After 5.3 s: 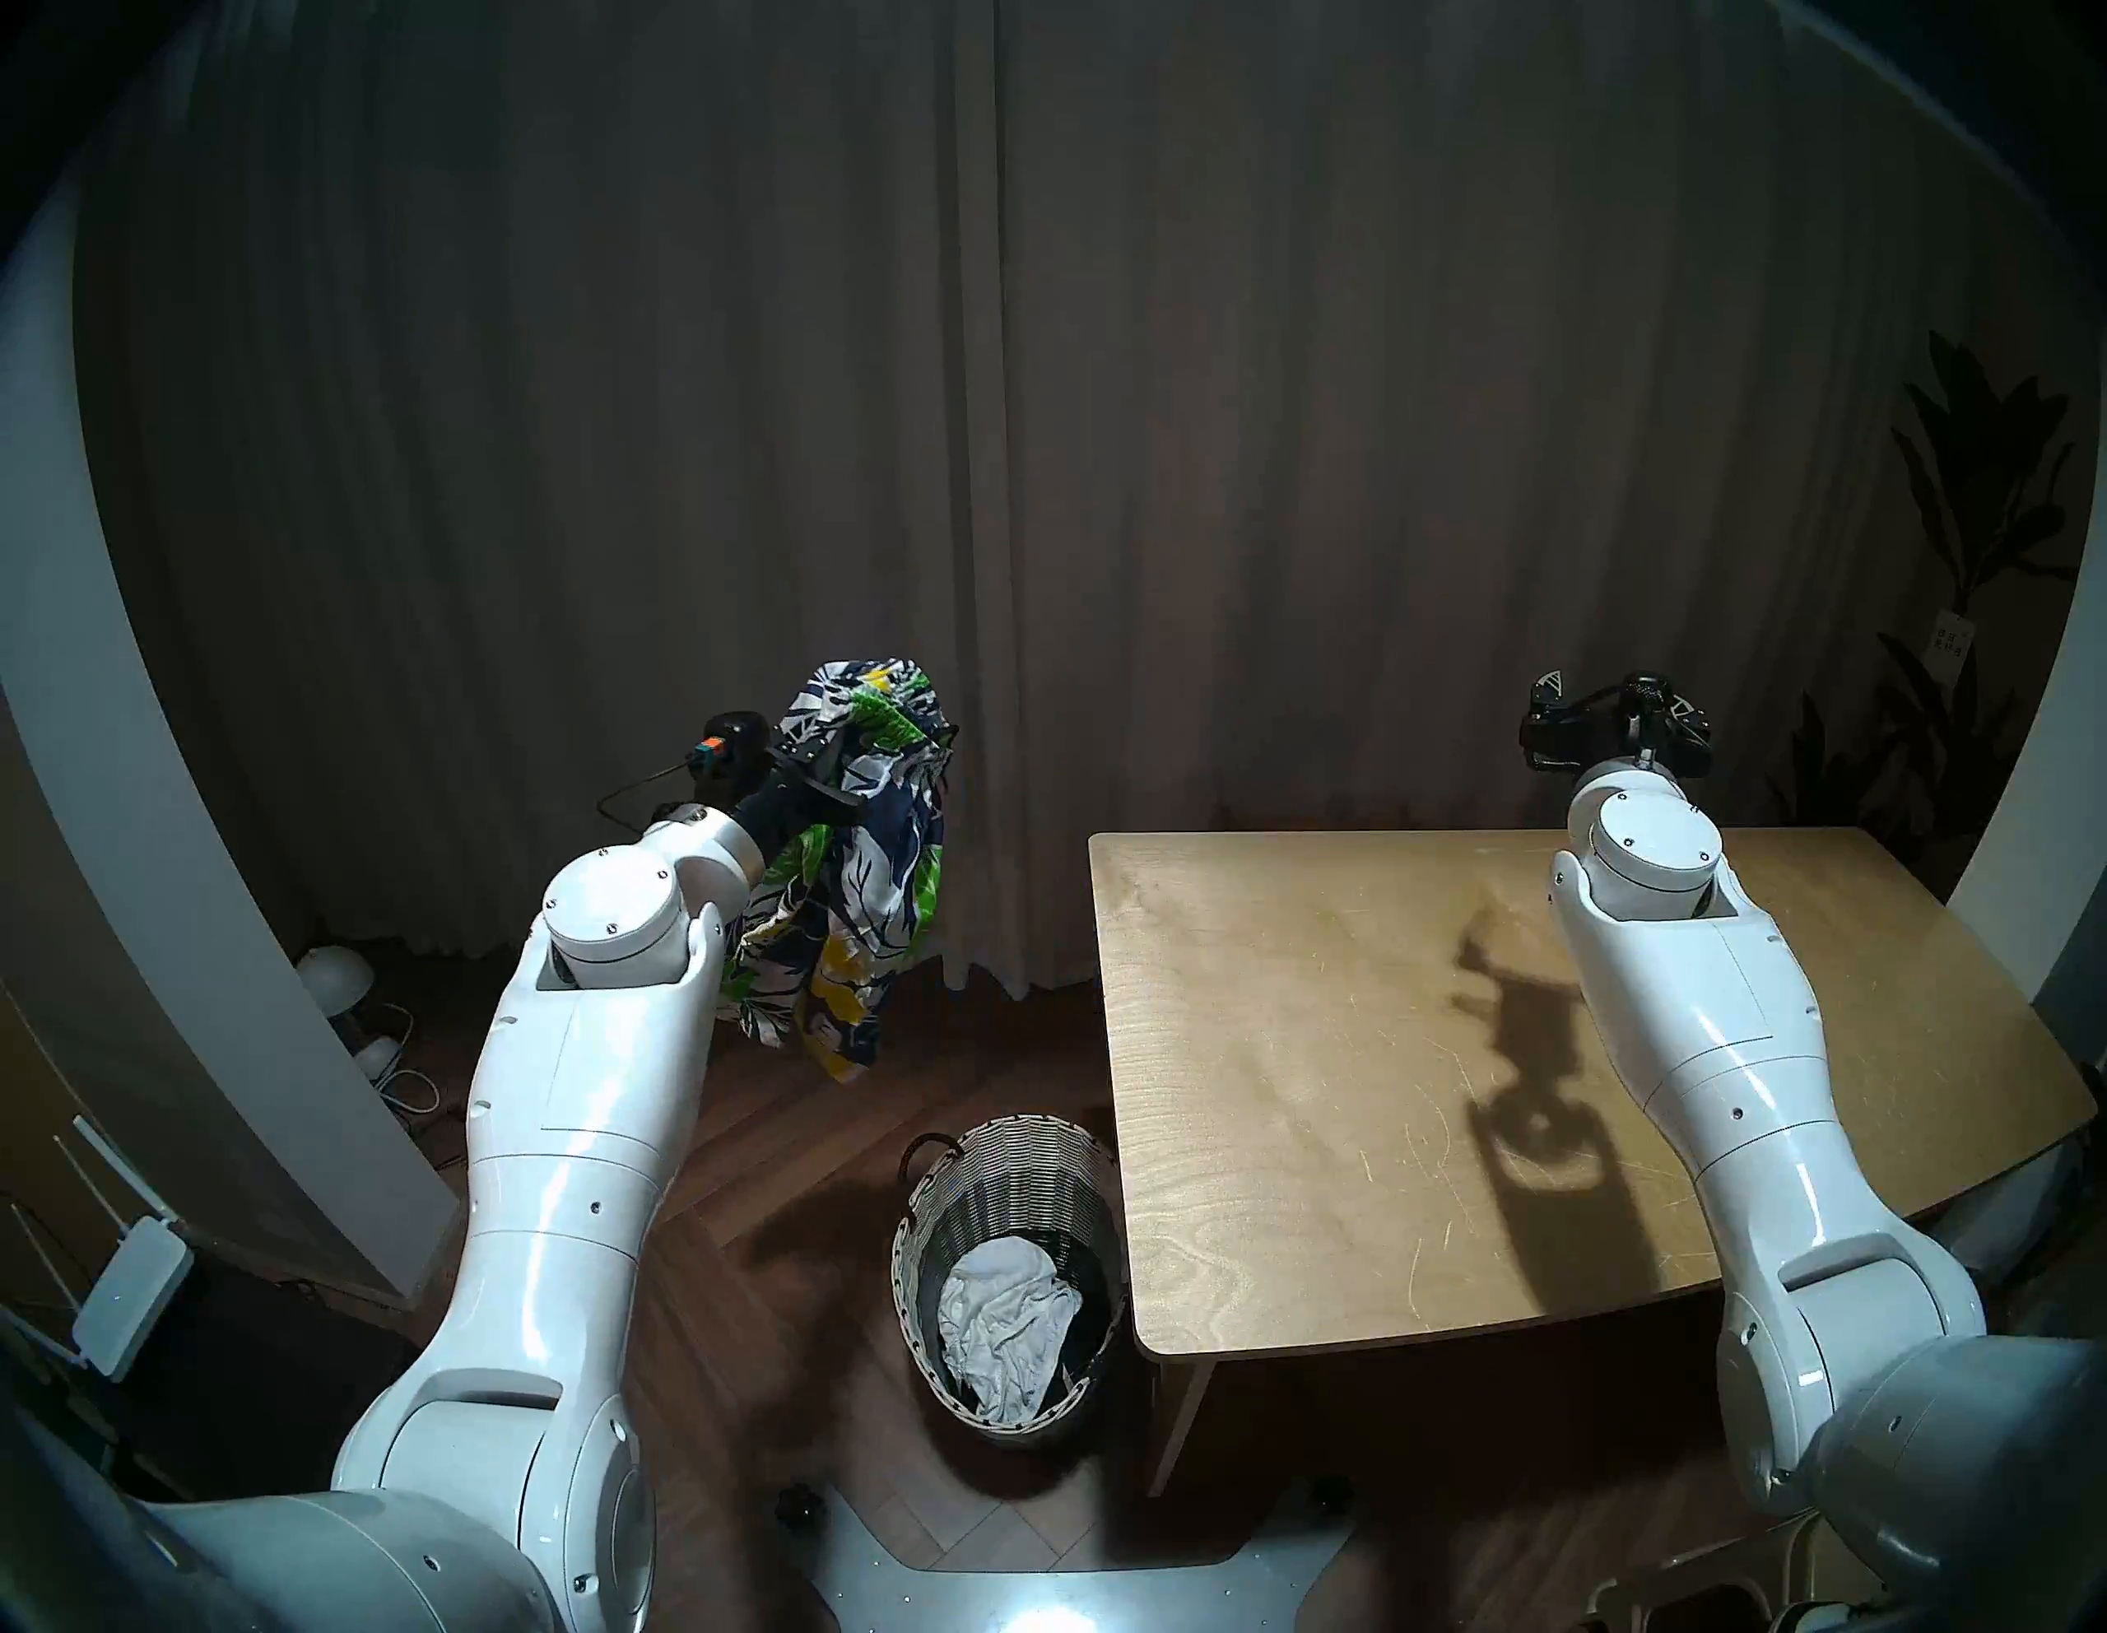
navy, green and white patterned shorts: (846, 859) (905, 966) (965, 1073) (1017, 1136) (1015, 1218) (1006, 1232) (1001, 1241) (1008, 1258) (1017, 1286) (1024, 1317) (1024, 1317)
robot's left gripper: (836, 709)/(838, 710) (895, 871)/(898, 872) (961, 948)/(964, 949) (1022, 1016)/(1025, 1016) (1011, 1092)/(1013, 1093) (990, 1124)/(993, 1124) (959, 1127)/(961, 1127) (982, 1165)/(984, 1165) (979, 1168)/(1014, 1175) (952, 1106)/(1001, 1112) (832, 892)/(904, 896)

